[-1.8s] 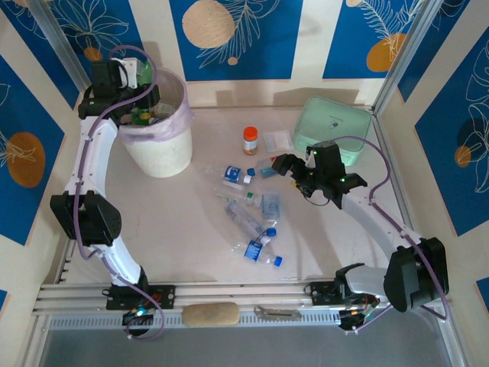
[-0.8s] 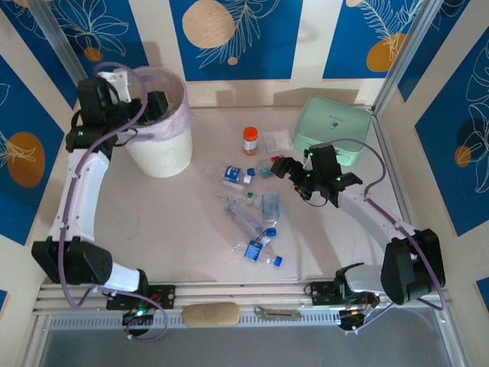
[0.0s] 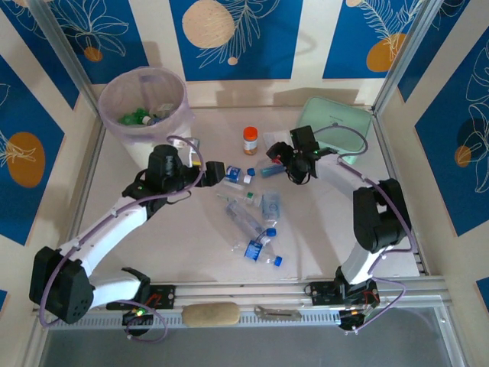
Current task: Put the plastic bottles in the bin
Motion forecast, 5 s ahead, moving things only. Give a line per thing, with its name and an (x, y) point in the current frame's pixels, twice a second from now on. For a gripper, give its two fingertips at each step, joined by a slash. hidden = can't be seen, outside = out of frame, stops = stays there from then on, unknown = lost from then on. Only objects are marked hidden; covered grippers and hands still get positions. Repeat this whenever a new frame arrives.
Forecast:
bottle with red and blue label: (269, 167) (269, 167) (269, 167) (271, 168) (274, 167) (277, 155) (273, 158) (268, 169) (266, 169) (265, 168) (259, 163)
robot's left gripper: (203, 165)/(224, 166) (204, 175)/(225, 177) (201, 173)/(223, 176) (201, 173)/(223, 176) (201, 174)/(223, 176) (209, 176)/(229, 177) (235, 172)/(254, 175) (253, 180)/(268, 183) (258, 181)/(268, 183) (258, 181)/(268, 183) (250, 177)/(260, 179)
robot's right gripper: (272, 157)/(290, 173) (270, 156)/(286, 173) (271, 156)/(286, 173) (275, 159)/(286, 173) (277, 159)/(285, 171) (281, 140)/(290, 150) (274, 148)/(282, 154) (264, 161)/(272, 167) (263, 160)/(270, 165) (263, 159)/(271, 165) (275, 146)/(288, 157)

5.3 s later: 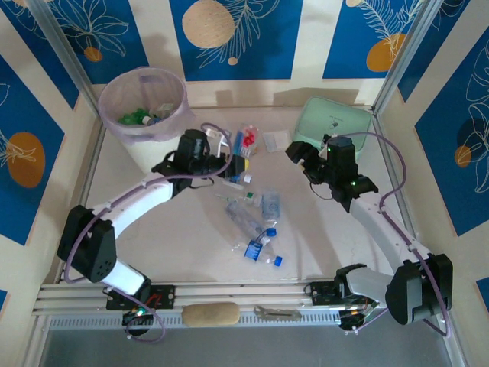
bottle with red and blue label: (244, 148) (191, 80) (141, 74) (146, 87) hidden hidden hidden hidden hidden hidden hidden
robot's left gripper: (235, 161)/(245, 163) (186, 95)/(199, 97) (138, 88)/(152, 87) (141, 104)/(154, 102) (138, 109)/(162, 104) (144, 106)/(168, 102) (201, 165)/(220, 162) (214, 171)/(233, 168) stops
robot's right gripper: (289, 150)/(302, 163) (291, 155)/(303, 170) (291, 155)/(303, 170) (291, 155)/(304, 170) (291, 156)/(303, 171) (280, 164)/(294, 178) (264, 171)/(283, 179) (262, 193)/(283, 196) (262, 199)/(283, 200) (266, 197)/(284, 198) (269, 198)/(284, 198)

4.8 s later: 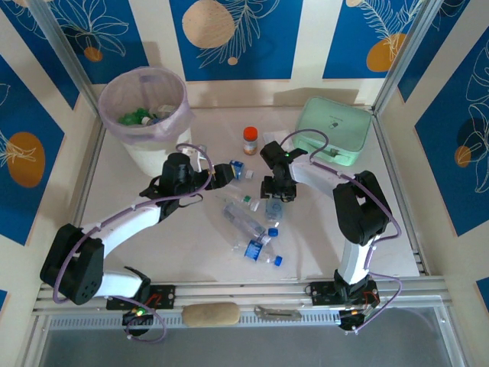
pale blue bottle with blue cap: (274, 210) (274, 210) (274, 210) (275, 198) (268, 179) (259, 174) (256, 175) (249, 163) (238, 145) (186, 90) (144, 92)
robot's left gripper: (214, 173)/(233, 170) (214, 173)/(233, 170) (215, 175)/(234, 171) (219, 176)/(239, 173) (243, 181)/(261, 182) (249, 180)/(265, 181) (253, 178)/(263, 179) (252, 178)/(262, 178) (234, 146)/(245, 147) (177, 94)/(191, 96) (138, 95)/(153, 96)
robot's right gripper: (269, 197)/(283, 198) (268, 197)/(285, 198) (268, 200)/(285, 201) (269, 193)/(283, 194) (267, 161)/(279, 165) (254, 161)/(264, 166) (252, 161)/(262, 167) (270, 150)/(281, 162) (277, 154)/(287, 167) (276, 157)/(287, 171) (278, 159)/(290, 173)

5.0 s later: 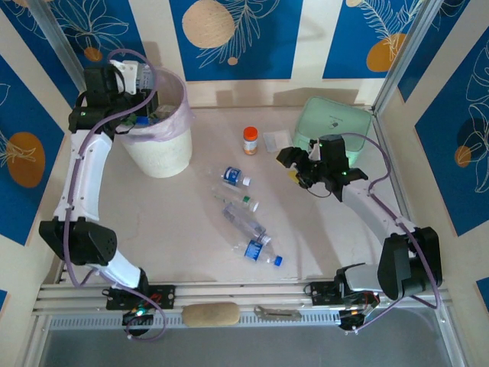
pale blue bottle with blue cap: (144, 92) hidden hidden hidden (143, 118) stops
blue-label bottle with white cap: (228, 174) (228, 174) (228, 174) (228, 174) (228, 174) (228, 173) (229, 171) (228, 169) (228, 163) (227, 155) (228, 171)
robot's left gripper: (138, 95)/(153, 96) (139, 98)/(160, 99) (139, 96)/(166, 95) (183, 139)/(204, 137) (184, 178)/(203, 170) (182, 186)/(201, 177) (183, 185)/(201, 176) (183, 185)/(202, 175) (184, 184)/(202, 174) (190, 160)/(204, 149) (213, 161)/(227, 151)
robot's right gripper: (278, 159)/(290, 173) (281, 159)/(293, 173) (279, 161)/(291, 174) (257, 166)/(273, 175) (224, 172)/(244, 169) (225, 177)/(243, 165) (225, 176)/(241, 163) (227, 176)/(240, 164) (224, 168)/(234, 159) (222, 161)/(234, 154) (221, 177)/(233, 171)

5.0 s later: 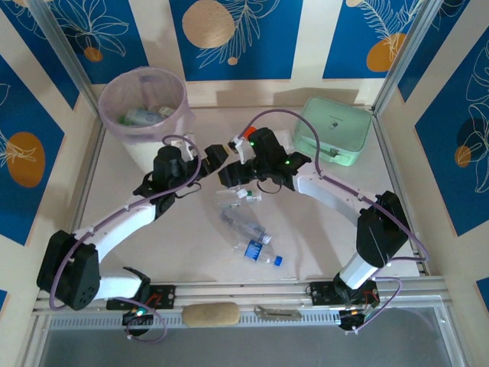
blue-label bottle with white cap: (228, 171) (226, 171) (220, 167) (201, 135) (168, 91) (134, 89) (146, 115) (133, 119) stops
robot's left gripper: (213, 161)/(227, 151) (218, 157)/(228, 150) (215, 156)/(223, 150) (197, 120)/(207, 116) (147, 66)/(160, 63) (120, 77)/(130, 69) (124, 92)/(141, 76) (109, 91)/(131, 78) (149, 141)/(168, 132) (172, 174)/(188, 163) (173, 175)/(188, 163)
robot's right gripper: (221, 177)/(232, 171) (217, 176)/(229, 170) (214, 177)/(231, 168) (242, 163)/(260, 159) (255, 161)/(274, 161) (258, 161)/(277, 162) (260, 162)/(279, 163) (257, 166)/(277, 168) (234, 178)/(257, 174) (225, 202)/(243, 186) (224, 204)/(238, 183)

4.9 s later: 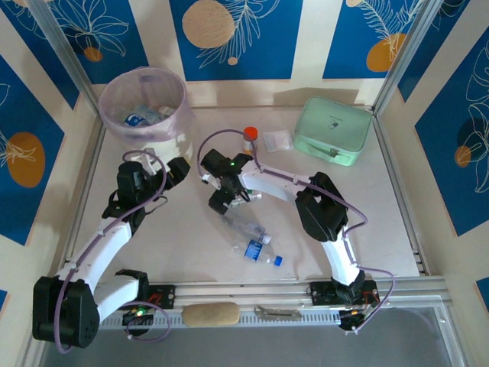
clear bottle with green and white label: (238, 197) (238, 196) (238, 195) (238, 193) (243, 170) (244, 163) (241, 166) (237, 167) (234, 167) (215, 150) (177, 109)
robot's left gripper: (173, 174)/(188, 162) (173, 174)/(188, 162) (174, 175)/(189, 162) (177, 176)/(192, 164) (193, 175)/(209, 166) (226, 175)/(244, 170) (238, 171)/(253, 168) (238, 170)/(249, 169) (234, 171)/(245, 170) (221, 155)/(233, 154) (182, 96)/(196, 95)
robot's right gripper: (223, 206)/(237, 184) (227, 199)/(240, 178) (227, 197)/(240, 179) (228, 192)/(237, 182) (232, 163)/(245, 159) (236, 150)/(249, 153) (233, 155)/(244, 159) (231, 154)/(241, 160) (230, 150)/(244, 159) (266, 144)/(279, 156) (272, 148)/(286, 160)

